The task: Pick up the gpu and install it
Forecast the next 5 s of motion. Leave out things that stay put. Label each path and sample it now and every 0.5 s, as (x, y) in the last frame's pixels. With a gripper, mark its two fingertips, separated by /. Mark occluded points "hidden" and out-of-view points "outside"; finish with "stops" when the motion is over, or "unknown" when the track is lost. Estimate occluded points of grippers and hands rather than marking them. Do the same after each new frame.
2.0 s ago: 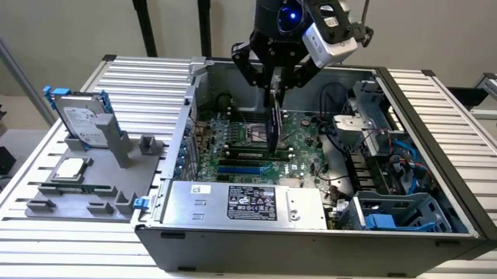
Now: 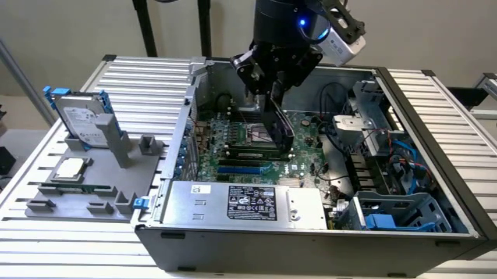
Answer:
black graphics card: (272, 120) (271, 120) (270, 121) (269, 121) (268, 121) (268, 122) (267, 123) (267, 124) (266, 125) stops
gripper: (271, 107)/(271, 107) (270, 109)/(270, 109) (269, 110)/(269, 110) (269, 112)/(269, 112) (268, 113)/(268, 113) (268, 115)/(268, 115) (267, 117)/(267, 117) (266, 119)/(266, 119) (266, 122)/(266, 122) (265, 124)/(265, 124) (266, 126)/(266, 126)

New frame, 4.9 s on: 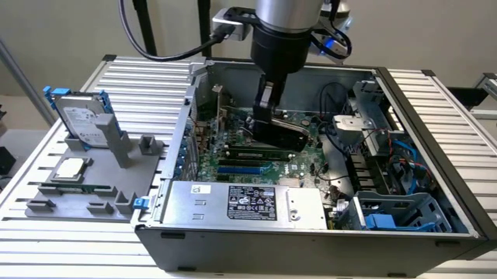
black graphics card: (265, 128) (264, 129) (262, 131) (260, 134) (258, 137) (256, 139) (251, 144) (246, 148) (242, 151) (240, 153) (239, 154)
gripper: (266, 126)/(266, 126) (266, 128)/(266, 128) (266, 128)/(266, 128) (265, 131)/(265, 131) (262, 135)/(262, 135) (258, 139)/(258, 139) (253, 143)/(253, 143) (248, 146)/(248, 146) (245, 150)/(245, 150) (243, 153)/(243, 153) (243, 153)/(243, 153)

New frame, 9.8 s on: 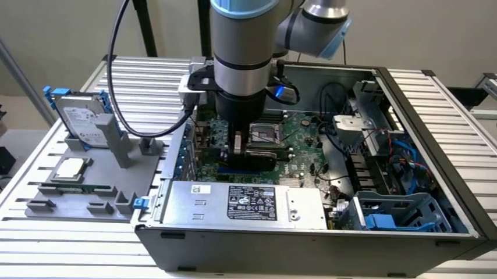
gripper: (239, 158)/(239, 158) (239, 158)/(239, 158) (238, 158)/(238, 158) (238, 158)/(238, 158) (238, 158)/(238, 158) (238, 158)/(238, 158) (238, 158)/(238, 158) (237, 158)/(237, 158) (237, 159)/(237, 159) (237, 160)/(237, 160) (239, 141)/(236, 173)

